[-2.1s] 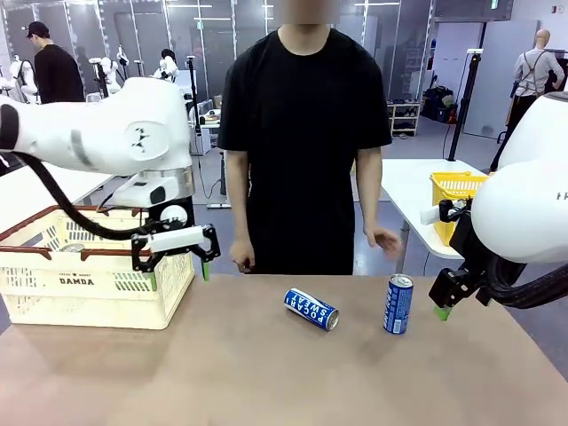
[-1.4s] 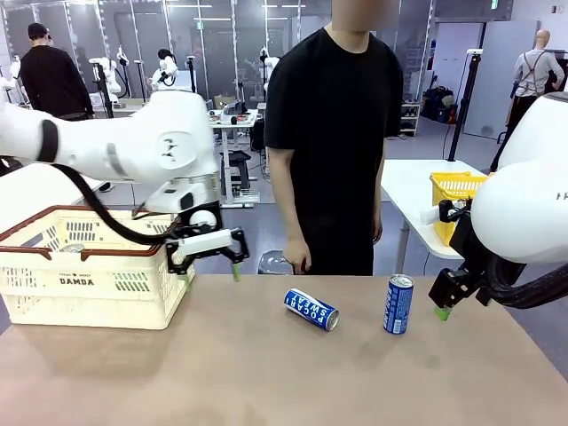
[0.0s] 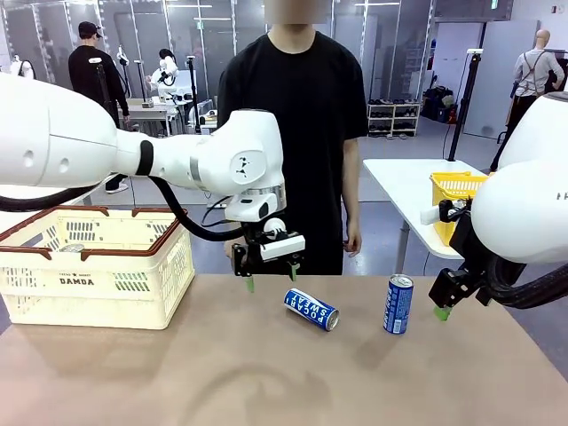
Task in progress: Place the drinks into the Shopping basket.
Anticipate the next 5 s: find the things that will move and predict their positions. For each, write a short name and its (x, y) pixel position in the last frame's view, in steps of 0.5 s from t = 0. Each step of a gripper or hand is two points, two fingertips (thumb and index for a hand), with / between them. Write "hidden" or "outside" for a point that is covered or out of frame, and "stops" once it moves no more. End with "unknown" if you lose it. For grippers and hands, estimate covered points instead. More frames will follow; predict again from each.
blue Pocari Sweat can: (311, 310) (311, 310) (311, 310) (311, 310) (311, 310) (311, 310) (311, 310) (313, 311) (326, 298) (333, 258) (336, 237)
hand on the left: (240, 256)/(234, 262) (234, 261)/(229, 266) (229, 265)/(223, 270) (236, 268)/(230, 273) (245, 268)/(239, 274) (255, 266)/(248, 272) (258, 265)/(250, 272) (255, 265)/(249, 271) (249, 266)/(243, 272) (239, 265)/(232, 271) (230, 264)/(223, 270)
hand on the right: (347, 245)/(349, 255) (338, 243)/(340, 251) (329, 240)/(332, 247) (332, 238)/(335, 246) (341, 238)/(344, 246) (351, 240)/(354, 248) (354, 241)/(357, 250) (352, 242)/(355, 251) (348, 241)/(350, 249) (340, 240)/(343, 248) (329, 239)/(332, 248)
robot's left gripper: (253, 286)/(291, 277) (288, 297)/(321, 281) (296, 302)/(323, 283) (300, 306)/(324, 285) (299, 312)/(321, 292) (301, 314)/(321, 296) (303, 315)/(317, 303) (305, 315)/(315, 306) (316, 304)/(332, 293) (320, 263)/(342, 253) (322, 242)/(345, 233)

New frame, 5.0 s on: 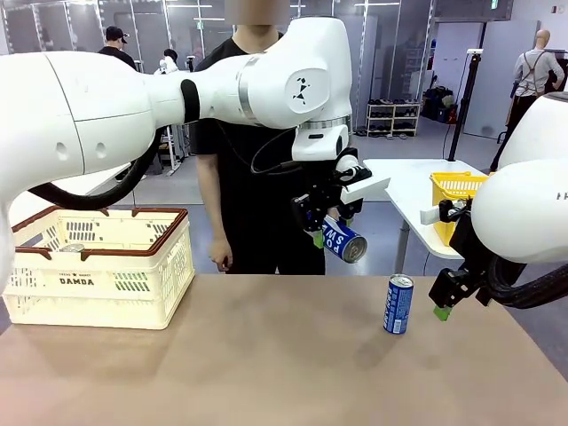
blue Pocari Sweat can: (336, 237) (311, 217) (285, 197) (236, 187) (172, 186) (140, 189) (128, 193) (116, 197) (112, 205) (114, 206) (116, 214)
hand on the left: (230, 264)/(223, 270) (225, 263)/(219, 269) (221, 262)/(215, 268) stops
hand on the right: (329, 239)/(332, 248) (323, 238)/(325, 247) (316, 238)/(318, 247) (315, 238)/(317, 247) (316, 239)/(318, 247) (316, 240)/(318, 248) (315, 241)/(318, 249) (314, 241)/(318, 250) (313, 241)/(316, 250) (313, 241)/(317, 249) (317, 242)/(320, 252)
robot's left gripper: (322, 242)/(345, 233) (321, 245)/(344, 236) (293, 212)/(312, 201) (224, 193)/(239, 181) (170, 197)/(180, 182) (125, 206)/(134, 190) (123, 208)/(133, 192) (120, 209)/(130, 194) (108, 216)/(117, 204) (112, 214)/(121, 203) (114, 220)/(124, 209)

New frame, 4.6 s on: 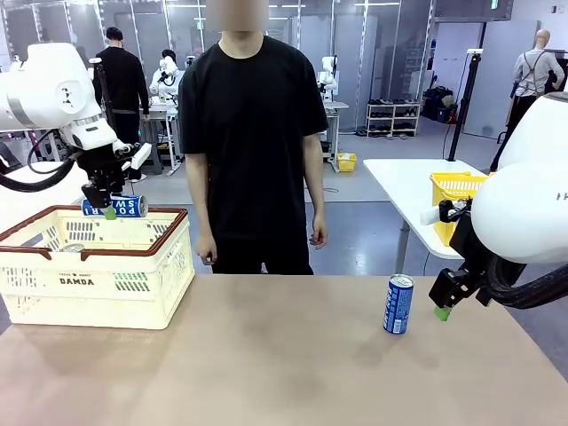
blue Pocari Sweat can: (115, 206) (116, 216) (116, 236) (118, 259) (120, 270) (123, 278) (124, 284) stops
robot's left gripper: (113, 217)/(122, 205) (115, 223)/(124, 212) (114, 246)/(122, 235) (116, 270)/(124, 261) (119, 280)/(127, 272) (121, 293)/(130, 284) (127, 296)/(135, 287) (129, 296)/(137, 285) (126, 294)/(137, 279) (121, 278)/(132, 262) (116, 269)/(127, 253)

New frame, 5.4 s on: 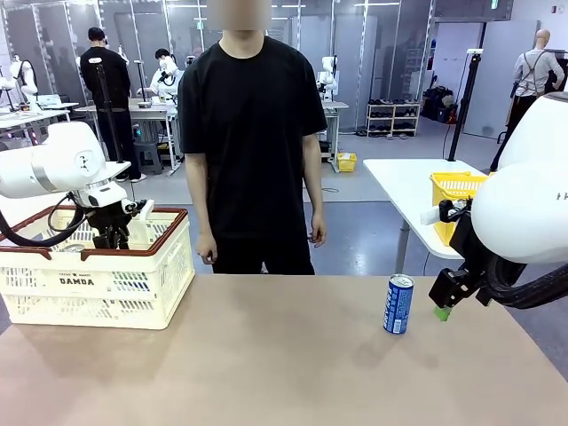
hand on the left: (215, 258)/(208, 264) (222, 260)/(215, 266) (231, 261)/(225, 266) (243, 259)/(237, 264) (251, 252)/(245, 257) (256, 247)/(249, 252) (262, 250)/(256, 256) (264, 253)/(259, 261) stops
hand on the right: (311, 239)/(315, 247) (319, 239)/(322, 247) (329, 238)/(332, 247) (340, 240)/(343, 249) (347, 241)/(348, 250) (350, 239)/(350, 248) (357, 243)/(359, 252) (366, 247)/(369, 257) (372, 249)/(375, 259) stops
robot's left gripper: (117, 271)/(128, 254) (117, 271)/(128, 254) (114, 242)/(126, 224) (84, 243)/(102, 220) (33, 294)/(63, 261) (18, 316)/(55, 281) stops
robot's right gripper: (481, 303)/(442, 316) (481, 303)/(442, 316) (481, 303)/(442, 316) (481, 303)/(442, 316) (481, 303)/(442, 316) (481, 303)/(442, 316) (480, 302)/(441, 314) (456, 267)/(420, 278) (430, 238)/(398, 247) (429, 234)/(398, 243) (425, 252)/(394, 261)

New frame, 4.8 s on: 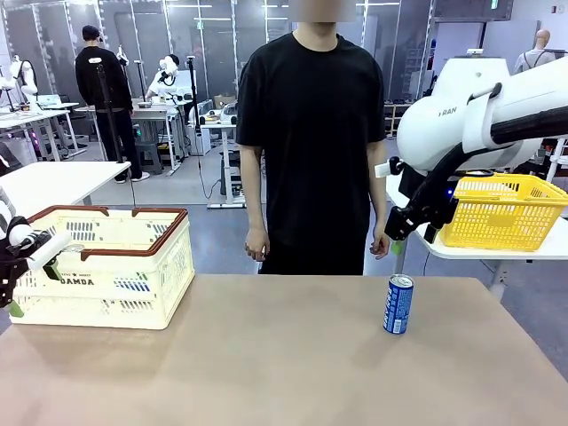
blue Pocari Sweat can: (399, 304) (399, 304) (399, 304) (399, 304) (399, 304) (400, 304) (398, 286) (383, 274) (362, 275) (339, 279) (305, 294)
robot's right gripper: (427, 241)/(396, 250) (420, 266)/(390, 273) (420, 280)/(390, 288) (414, 287)/(386, 295) (411, 289)/(388, 296) (407, 292)/(396, 295) (407, 279)/(389, 284) (412, 238)/(390, 244) (402, 241)/(380, 248) (342, 267)/(322, 278) (304, 280)/(286, 293)

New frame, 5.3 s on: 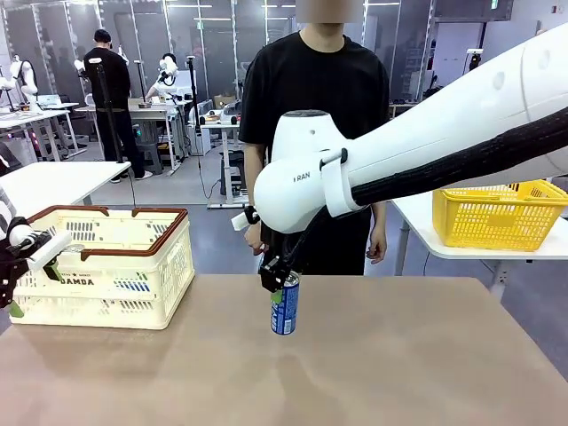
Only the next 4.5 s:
blue Pocari Sweat can: (285, 303) (285, 316) stops
robot's right gripper: (293, 285)/(276, 298) (292, 299)/(277, 313) (292, 301)/(276, 316) (298, 293)/(274, 316) (296, 289)/(273, 314) (294, 260)/(270, 286) (334, 249)/(310, 273) (425, 261)/(398, 282) (468, 279)/(438, 296) (468, 279)/(438, 296)

